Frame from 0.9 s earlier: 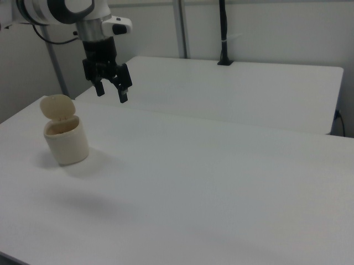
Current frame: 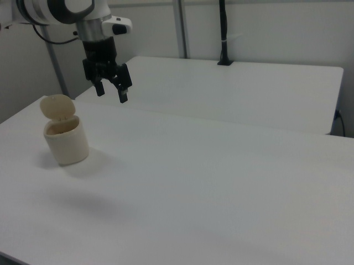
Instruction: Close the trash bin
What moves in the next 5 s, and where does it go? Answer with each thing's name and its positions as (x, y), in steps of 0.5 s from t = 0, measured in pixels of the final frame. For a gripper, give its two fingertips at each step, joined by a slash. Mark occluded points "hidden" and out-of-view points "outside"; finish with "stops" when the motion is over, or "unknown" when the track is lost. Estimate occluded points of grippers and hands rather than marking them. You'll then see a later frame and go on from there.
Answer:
cream trash bin lid: (58, 107) (58, 107) (58, 107) (58, 107) (58, 107) (58, 107) (58, 107) (58, 108) (59, 113) (60, 118) (61, 121)
gripper: (124, 102)/(103, 96) (124, 102)/(103, 96) (124, 105)/(104, 99) (116, 108)/(112, 106) (97, 107)/(94, 107) (79, 91)/(74, 92) (57, 81)/(54, 81) (51, 87)/(49, 87) (58, 95)/(58, 95) (55, 114)/(54, 114) (59, 124)/(59, 124)

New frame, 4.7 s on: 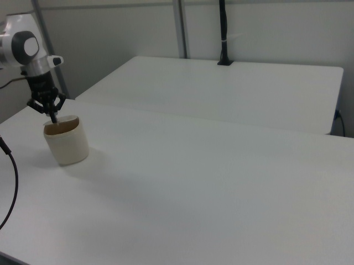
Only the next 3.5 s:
gripper: (56, 122)/(56, 122) (62, 126)/(62, 126) (64, 128)/(63, 128) (63, 125)/(63, 125) (69, 113)/(65, 114) (98, 112)/(85, 110) (120, 108)/(98, 101) unknown

